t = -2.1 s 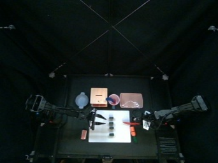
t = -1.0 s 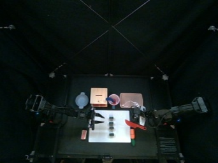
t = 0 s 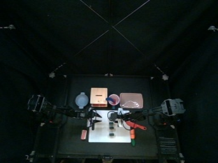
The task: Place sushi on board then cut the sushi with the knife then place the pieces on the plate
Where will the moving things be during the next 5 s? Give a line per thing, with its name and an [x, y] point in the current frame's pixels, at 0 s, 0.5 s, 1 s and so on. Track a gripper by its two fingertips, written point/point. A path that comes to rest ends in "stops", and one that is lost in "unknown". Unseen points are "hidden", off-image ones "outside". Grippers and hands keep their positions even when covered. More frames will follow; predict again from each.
dark green sushi piece: [111, 118] hidden [122, 110] [123, 108] [124, 105] [124, 102] stops
right gripper: [113, 115]/[113, 122] [112, 116]/[112, 120] [118, 112]/[118, 115] [122, 108]/[121, 112] [121, 107]/[120, 112] [120, 106]/[118, 112] [118, 111]/[116, 116] [114, 117]/[114, 121] [112, 121]/[112, 125] [114, 117]/[114, 120] [129, 103]/[128, 106]

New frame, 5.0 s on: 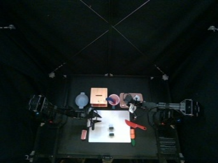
right gripper: [129, 103]/[128, 106] [131, 100]/[129, 104] [128, 102]/[126, 108] [124, 106]/[122, 113] [117, 118]/[116, 125] [112, 125]/[113, 131] [111, 125]/[112, 132] [110, 126]/[112, 132] [110, 126]/[112, 131] [111, 126]/[112, 130] [115, 121]/[116, 125]

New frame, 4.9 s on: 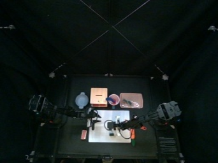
right gripper: [112, 126]/[113, 129] [128, 104]/[127, 107] [135, 99]/[133, 101] [135, 97]/[131, 102] [121, 116]/[121, 123] [112, 130]/[114, 137] [111, 132]/[112, 137] [115, 125]/[116, 129] [119, 118]/[119, 121] [128, 108]/[126, 112] [138, 98]/[135, 103]

